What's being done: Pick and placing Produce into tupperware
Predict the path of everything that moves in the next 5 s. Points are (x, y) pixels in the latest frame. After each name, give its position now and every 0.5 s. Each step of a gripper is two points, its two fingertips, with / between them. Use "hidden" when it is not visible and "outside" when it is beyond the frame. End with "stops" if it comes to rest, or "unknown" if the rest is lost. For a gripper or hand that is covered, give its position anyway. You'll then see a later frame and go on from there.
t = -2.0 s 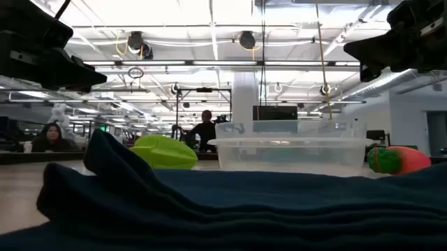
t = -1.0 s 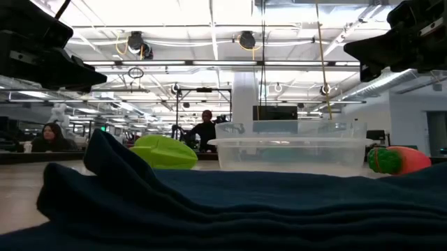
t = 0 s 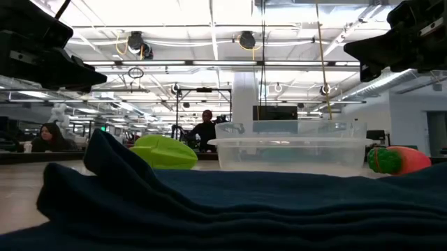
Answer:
robot's left gripper: (105, 80)/(105, 80) (105, 80)/(105, 80) (105, 80)/(105, 80) (105, 80)/(105, 80) (105, 80)/(105, 80) (105, 80)/(105, 80) (108, 68)/(108, 68) (110, 49)/(110, 48) (112, 50)/(112, 50) (112, 40)/(112, 40) (112, 41)/(112, 41)
robot's right gripper: (345, 52)/(345, 52) (345, 52)/(345, 52) (346, 52)/(346, 52) (345, 52)/(345, 52) (345, 52)/(345, 52) (345, 52)/(345, 52) (345, 52)/(345, 52) (345, 51)/(345, 51) (344, 51)/(344, 51) (330, 54)/(330, 54) (339, 68)/(339, 68)

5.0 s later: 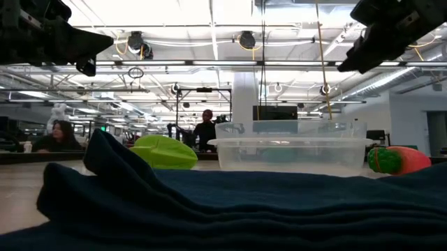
orange toy carrot: (400, 160) (400, 160) (400, 160) (399, 160) (397, 160) (398, 160) (398, 160) (397, 157) (391, 145) (365, 108) (338, 71)
clear plastic container: (291, 148) (291, 148) (291, 148) (291, 148) (291, 148) (291, 148) (291, 148) (291, 148) (290, 148) (285, 148) (280, 148)
robot's right gripper: (339, 68)/(339, 68) (360, 99)/(353, 103) (393, 99)/(362, 113) (406, 130)/(372, 138) (411, 156)/(374, 160) (417, 166)/(373, 165) (416, 164)/(378, 162) (405, 162)/(383, 160) (397, 153)/(376, 154) (365, 112)/(348, 116) (336, 72)/(325, 77)

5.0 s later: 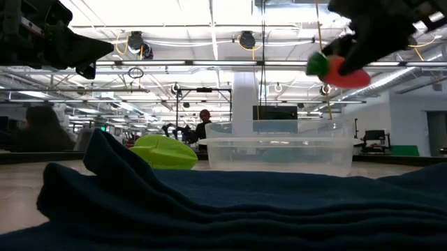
orange toy carrot: (338, 71) (318, 21) (316, 22) (307, 39) (297, 57) (289, 70) (290, 69) (288, 88) (277, 105) (281, 131) (284, 146)
robot's right gripper: (336, 72)/(325, 77) (315, 22)/(308, 30) (313, 25)/(307, 33) (288, 37)/(282, 46) (286, 50)/(280, 58) (294, 72)/(287, 80) (291, 63)/(283, 71) (292, 91)/(283, 98) (275, 106)/(270, 112) (278, 133)/(275, 138) (282, 146)/(279, 149)

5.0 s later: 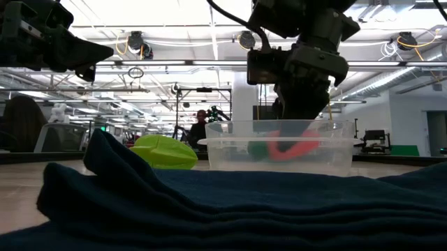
orange toy carrot: (284, 146) (287, 153) stops
robot's left gripper: (112, 52)/(112, 52) (112, 52)/(112, 52) (112, 52)/(112, 52) (112, 52)/(112, 52) (112, 52)/(112, 52) (112, 52)/(112, 52) (112, 53)/(112, 53) (114, 55)/(114, 55) (114, 56)/(114, 55) (114, 56)/(114, 56) (113, 67)/(113, 67)
robot's right gripper: (282, 146)/(279, 149) (284, 152)/(282, 155) (285, 152)/(282, 155) (285, 150)/(281, 154) (275, 78)/(272, 86) (270, 8)/(270, 8) outside (332, 18)/(332, 18) (345, 36)/(345, 36) (361, 22)/(361, 22) (372, 17)/(372, 17)

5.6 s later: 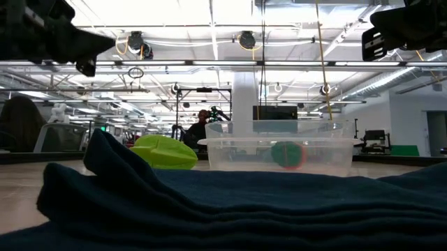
robot's left gripper: (115, 43)/(115, 43) (142, 24)/(142, 24) (183, 7)/(183, 7) outside (181, 4)/(181, 4) (175, 21)/(175, 21) (173, 41)/(173, 41) (173, 47)/(172, 45) (172, 51)/(162, 32) (181, 58)/(168, 37) (183, 79)/(168, 60)

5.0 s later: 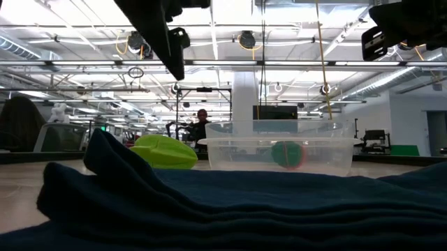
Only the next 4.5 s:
green toy starfruit: (163, 153) (163, 153) (163, 153) (163, 153) (163, 153) (163, 153) (163, 152) (185, 126) (207, 99) (228, 73)
robot's left gripper: (183, 79)/(168, 60) (176, 108)/(159, 90) (179, 128)/(159, 114) (174, 148)/(153, 140) (175, 169)/(149, 171) (177, 174)/(150, 180) (176, 169)/(158, 172) (189, 108)/(175, 103) (205, 77)/(193, 69) (240, 89)/(234, 79)
robot's right gripper: (370, 13)/(370, 13) (371, 12)/(370, 12) (371, 12)/(371, 12) (370, 13)/(370, 13) (369, 18)/(369, 18) (366, 20)/(366, 20) stops

